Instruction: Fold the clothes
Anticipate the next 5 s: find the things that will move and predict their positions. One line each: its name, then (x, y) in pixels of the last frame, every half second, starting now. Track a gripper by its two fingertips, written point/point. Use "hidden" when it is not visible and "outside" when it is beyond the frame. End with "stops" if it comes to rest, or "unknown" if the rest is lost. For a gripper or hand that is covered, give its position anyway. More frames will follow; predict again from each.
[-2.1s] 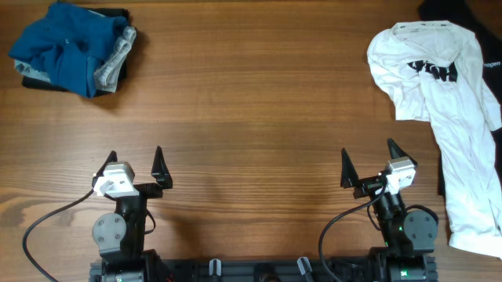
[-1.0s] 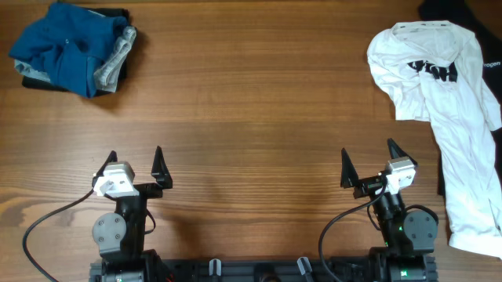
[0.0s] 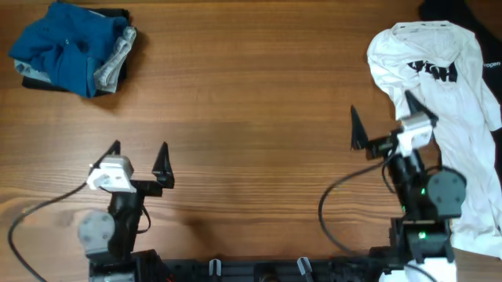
white T-shirt with black print: (449, 118) (449, 118) (449, 118) (449, 118) (423, 117) (346, 123) (329, 127) (329, 127) (292, 125) (246, 122) (246, 122)
robot's left gripper: (122, 143)/(164, 145) (122, 84)/(160, 78) (136, 81)/(170, 75) (139, 83)/(169, 77) (141, 84)/(166, 78) (133, 86)/(161, 79) (184, 113)/(213, 114) (206, 106)/(206, 106) (127, 89)/(127, 89) stops
robot's right gripper: (353, 111)/(402, 96) (333, 49)/(371, 35) (387, 52)/(421, 58) (382, 86)/(398, 91) (312, 77)/(312, 77) (188, 111)/(203, 100) (302, 62)/(336, 67) (310, 52)/(344, 58) (311, 58)/(345, 64) (295, 101)/(320, 101) (299, 91)/(299, 91)

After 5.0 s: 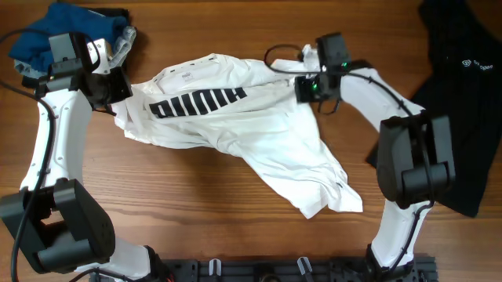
white T-shirt with black print: (246, 122) (284, 59) (284, 61) (289, 90) (282, 101) (268, 65) (246, 87) (247, 88) (251, 90) (255, 93) (259, 96)
robot's left gripper: (125, 86)/(125, 86) (129, 89)/(129, 89) (99, 68)/(99, 68) (92, 80)/(92, 80) (96, 84)/(96, 84) (126, 74)/(126, 74) (129, 71)/(129, 71) (129, 72)/(129, 72) (129, 73)/(129, 73) (130, 76)/(130, 76) (141, 79)/(141, 79)
robot's right gripper: (299, 91)/(299, 91) outside outside (447, 10)/(447, 10) outside outside (306, 86)/(335, 92) (298, 120)/(311, 125) (348, 128)/(349, 128) (366, 113)/(366, 113) (334, 97)/(353, 102)

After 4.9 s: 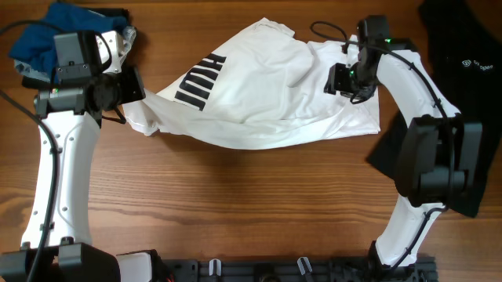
white T-shirt with black print: (259, 96) (260, 96) (260, 96) (259, 93) (258, 92) (271, 98) (271, 98) (271, 98) (271, 98) (251, 96) (197, 101)
robot's left gripper: (137, 81)/(137, 81) (141, 78)/(141, 78) (141, 77)/(141, 77) (129, 66)/(129, 66) (119, 78)/(119, 78) (154, 97)/(163, 95) (134, 113)/(164, 105) (147, 122)/(169, 121) (156, 125)/(163, 124) (138, 86)/(138, 86) (46, 34)/(46, 34)
robot's right gripper: (327, 90)/(345, 94) (344, 115)/(358, 120) (347, 110)/(351, 112) (391, 64)/(391, 64) (424, 59)/(425, 59) (391, 67)/(391, 67) (390, 66)/(390, 66) (390, 66)/(390, 66) (390, 66)/(390, 66) (390, 67)/(390, 67) (445, 44)/(445, 44)

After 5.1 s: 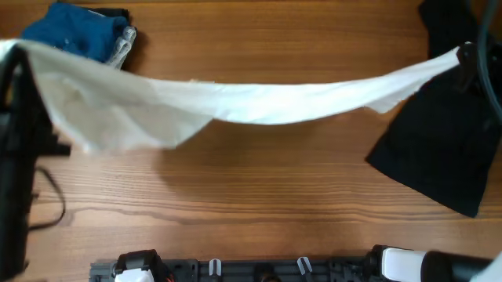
white T-shirt with black print: (184, 102) (168, 161) (163, 171) (165, 163) (165, 163) (165, 163) (165, 163) (165, 163) (165, 163) (167, 161) (179, 150)
robot's left gripper: (20, 47)/(20, 47) outside outside outside outside outside outside outside outside (102, 1)/(102, 1) (101, 1)/(101, 1)
robot's right gripper: (462, 48)/(463, 49) outside (407, 31)/(419, 34) (263, 113)/(282, 104) (234, 158)/(247, 138) (245, 189)/(252, 166) (210, 166)/(221, 132) (224, 178)/(246, 156) (205, 156)/(218, 127) (205, 165)/(211, 135) (212, 136)/(213, 136)

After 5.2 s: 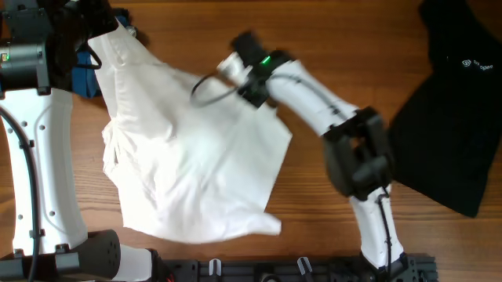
white T-shirt with black print: (184, 146) (188, 143) (188, 143) (188, 143) (188, 143) (188, 143) (227, 116) (239, 72) (231, 137) (249, 107) (267, 77)
robot's left gripper: (101, 1)/(101, 1) (103, 8)/(103, 8) (103, 8)/(103, 8) (104, 9)/(104, 9) (104, 9)/(104, 9) (104, 12)/(104, 12) (96, 2)/(96, 2) (13, 3)/(13, 3) outside outside outside
robot's right gripper: (260, 87)/(260, 87) (289, 94)/(302, 90) (277, 113)/(289, 107) (277, 96)/(290, 92) (273, 109)/(285, 105) (275, 109)/(275, 109) (363, 31)/(363, 31) outside outside outside outside

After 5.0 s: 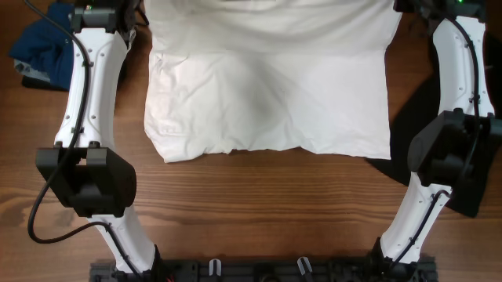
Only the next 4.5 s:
white T-shirt with black print: (267, 77) (263, 99) (261, 99) (261, 99) (261, 99) (261, 99) (261, 99) (260, 107) (260, 109) (263, 105)
robot's left gripper: outside (139, 29)/(139, 29) (159, 59)/(159, 59) (141, 59)/(168, 53) (118, 95)/(155, 79) (163, 145)/(191, 132) (172, 168)/(190, 157) (172, 164)/(172, 164) (174, 110)/(174, 110) (162, 103)/(196, 89)
robot's right gripper: outside (402, 46)/(403, 46) (393, 66)/(394, 66) (375, 68)/(401, 77) (403, 72)/(436, 88) (378, 108)/(405, 123) (351, 120)/(378, 131) (351, 114)/(378, 125) (351, 113)/(378, 124) (352, 109)/(378, 120)

